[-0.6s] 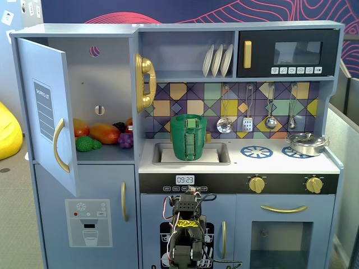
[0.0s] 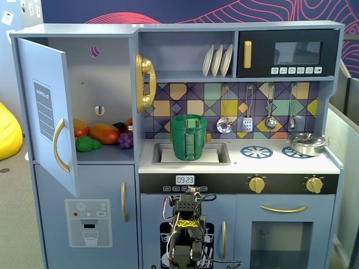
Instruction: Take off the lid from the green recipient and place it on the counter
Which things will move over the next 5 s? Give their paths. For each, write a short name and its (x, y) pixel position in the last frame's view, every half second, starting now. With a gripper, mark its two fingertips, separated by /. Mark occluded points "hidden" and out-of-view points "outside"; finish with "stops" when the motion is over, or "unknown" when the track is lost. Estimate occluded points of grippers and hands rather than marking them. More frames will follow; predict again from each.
green round lid: (188, 122) (188, 122) (188, 122) (188, 122) (188, 122) (200, 118) (228, 108) (249, 133) (252, 152) stops
black robot gripper: (187, 195)/(193, 195) (183, 161)/(197, 161) (179, 127)/(201, 127) (182, 122)/(203, 122) (185, 122)/(199, 122) (194, 118)/(207, 119) (219, 109)/(231, 111) (239, 133)/(250, 136) (242, 152)/(254, 154) (238, 152)/(256, 156) (220, 150)/(238, 154)

